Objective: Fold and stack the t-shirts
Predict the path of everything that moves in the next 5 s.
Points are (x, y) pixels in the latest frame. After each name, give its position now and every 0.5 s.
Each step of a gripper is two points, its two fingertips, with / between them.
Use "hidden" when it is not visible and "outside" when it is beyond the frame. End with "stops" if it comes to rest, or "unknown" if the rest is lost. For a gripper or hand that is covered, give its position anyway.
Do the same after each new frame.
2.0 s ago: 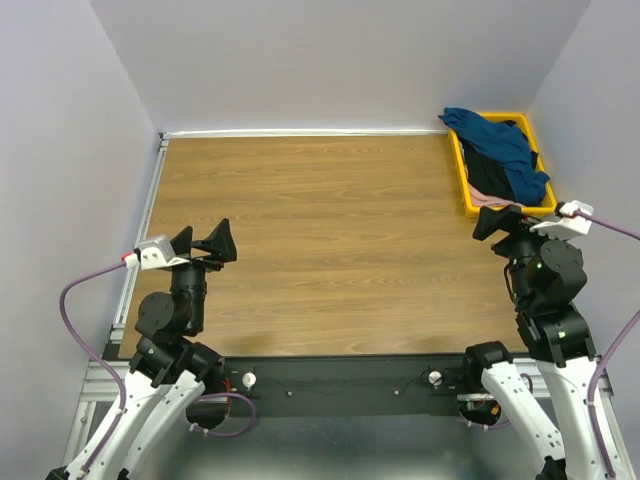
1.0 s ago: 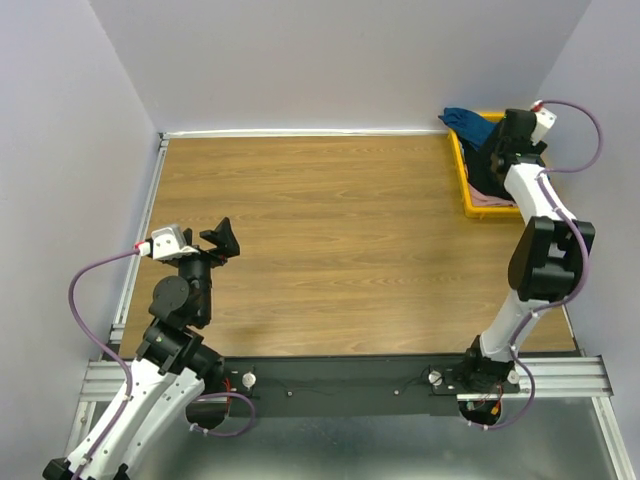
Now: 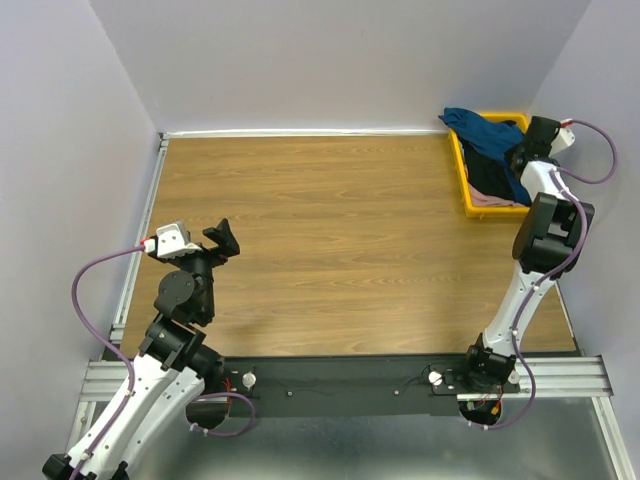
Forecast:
blue t-shirt: (501, 148) (502, 134) (378, 148) (310, 208) (305, 212) (305, 212) (305, 212) (309, 208) (320, 184) (317, 205) (318, 218)
robot's left gripper: (189, 229)/(223, 219) (188, 229)/(222, 219) (185, 228)/(219, 219) (193, 227)/(225, 219) (228, 236)/(256, 225) (229, 215)/(254, 203) (246, 213)/(268, 204) (258, 210)/(259, 210) (244, 120)/(244, 120) (218, 183)/(234, 174) (207, 232)/(226, 221)
robot's right gripper: (511, 158)/(511, 158) (523, 94)/(523, 94) (376, 99)/(377, 99) (335, 204)/(358, 203) (341, 241)/(355, 238) (342, 258)/(357, 254) (330, 264)/(346, 260) (321, 253)/(325, 252) (385, 153)/(385, 153) (411, 195)/(432, 189) (364, 239)/(382, 233)

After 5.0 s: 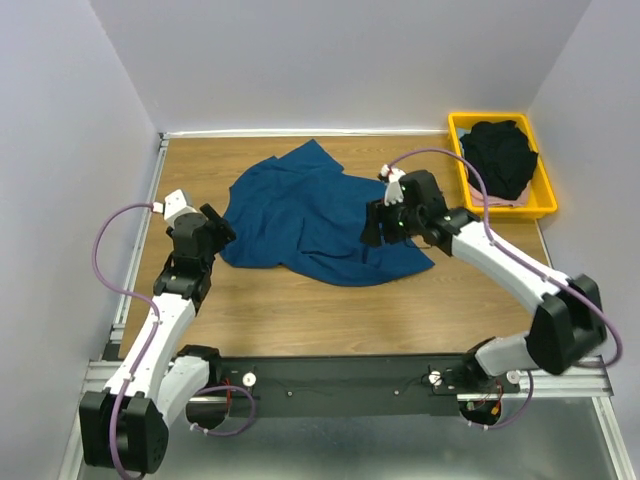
blue t-shirt: (318, 219) (318, 219) (318, 219) (316, 225) (312, 239) (311, 246) (311, 246) (311, 246) (324, 249) stops
robot's left gripper: (207, 233)/(226, 221) (201, 228)/(223, 219) (206, 235)/(228, 227) (205, 234)/(227, 226) (199, 236)/(220, 227) (204, 239)/(225, 230) (232, 232)/(248, 226) (246, 211)/(259, 207) (238, 208)/(252, 204) (244, 195)/(254, 192) (258, 180)/(262, 179)
robot's right gripper: (360, 238)/(377, 232) (315, 220)/(327, 223) (295, 220)/(305, 225) (289, 228)/(289, 228) (265, 311)/(265, 311) (290, 339)/(302, 328) (396, 232)/(414, 235) (407, 254)/(418, 259) (446, 277)/(456, 290) (430, 235)/(440, 244) (416, 230)/(423, 237)

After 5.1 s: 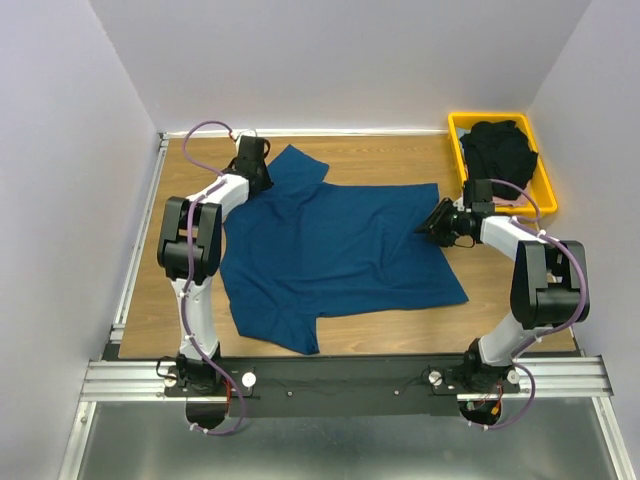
blue t-shirt: (324, 249) (325, 250) (328, 251) (328, 251) (328, 251) (329, 246) (333, 226) (337, 213) stops
robot's left gripper: (260, 184)/(263, 183) (259, 193)/(263, 192) (251, 193)/(254, 192) (247, 187)/(257, 184) (238, 207)/(249, 204) (239, 214)/(245, 212) (240, 187)/(244, 186) (229, 171)/(244, 168) (203, 196)/(228, 188) (194, 236)/(219, 227) (191, 233)/(216, 224)
robot's right gripper: (416, 231)/(423, 237) (419, 245)/(425, 252) (442, 261)/(450, 269) (418, 202)/(429, 207) (403, 213)/(414, 215) (408, 212)/(420, 215) (407, 185)/(419, 187) (399, 175)/(413, 176) (314, 241)/(321, 236) (301, 267)/(307, 263) (295, 270)/(296, 269)

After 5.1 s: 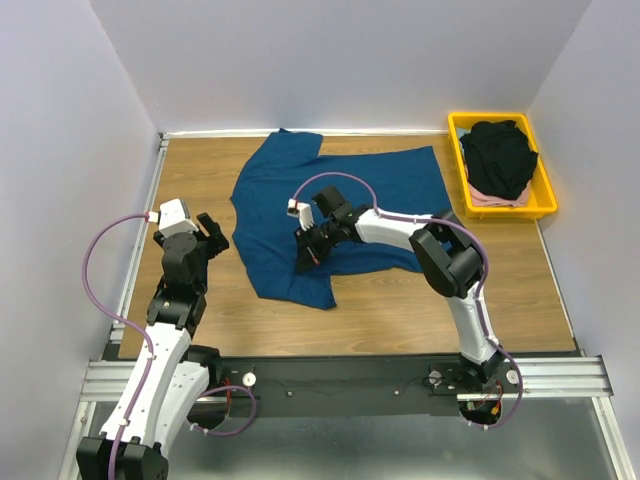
blue t-shirt: (337, 213) (337, 214) (336, 218) (336, 220) (336, 221) (337, 225) (337, 227) (337, 227) (337, 227) (336, 227) (331, 229)
robot's left gripper: (190, 233)/(216, 223) (188, 231)/(214, 222) (185, 236)/(210, 224) (188, 236)/(213, 224) (189, 236)/(214, 225) (189, 236)/(214, 225) (222, 244)/(238, 238) (235, 268)/(244, 264) (239, 257)/(248, 253) (242, 267)/(248, 264) (234, 266)/(236, 265)
robot's right gripper: (296, 272)/(296, 272) (284, 294)/(284, 294) (272, 350)/(276, 347) (294, 320)/(301, 315) (319, 324)/(326, 320) (332, 330)/(340, 326) (336, 277)/(349, 273) (368, 261)/(382, 258) (372, 258)/(386, 255) (377, 258)/(390, 256) (380, 257)/(393, 255)

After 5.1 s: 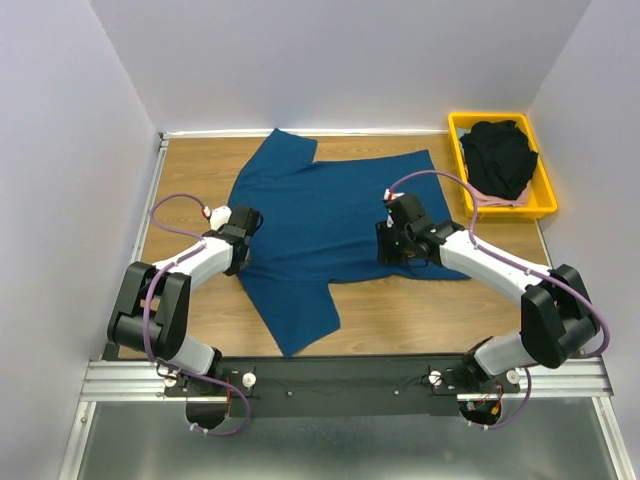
robot's left gripper: (231, 267)/(234, 265) (214, 247)/(229, 241) (215, 232)/(232, 226) (219, 238)/(236, 233) (220, 239)/(237, 233) (226, 245)/(243, 239) (240, 266)/(248, 264) (238, 274)/(244, 272) (232, 268)/(238, 266) (233, 272)/(240, 269) (228, 241)/(241, 237)
robot's right gripper: (379, 259)/(392, 256) (369, 272)/(374, 271) (362, 286)/(366, 285) (355, 271)/(359, 271) (354, 281)/(359, 280) (354, 288)/(358, 287) (365, 267)/(374, 266) (435, 274)/(445, 279) (454, 270)/(462, 277) (454, 272)/(463, 278) (436, 251)/(445, 255)

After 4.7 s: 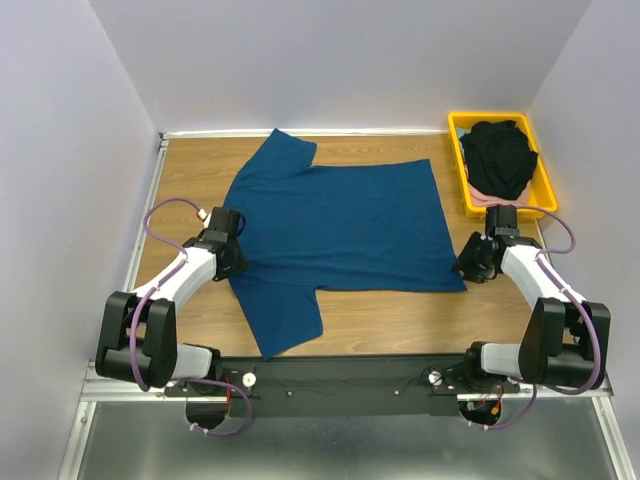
blue t-shirt: (326, 234) (326, 234) (325, 233) (328, 215) stops
robot's left gripper: (232, 272)/(240, 269) (236, 225)/(247, 221) (243, 221)/(252, 219) (242, 201)/(252, 198) (219, 207)/(238, 201) (220, 256)/(235, 251) (228, 263)/(240, 259) (234, 258)/(237, 257) stops
robot's right gripper: (453, 270)/(462, 276) (423, 238)/(433, 241) (420, 227)/(429, 230) (418, 204)/(428, 207) (423, 208)/(443, 214) (432, 234)/(454, 242) (439, 235)/(461, 243) (445, 245)/(467, 253) (461, 261)/(475, 271) (452, 263)/(464, 272) (456, 265)/(458, 267)

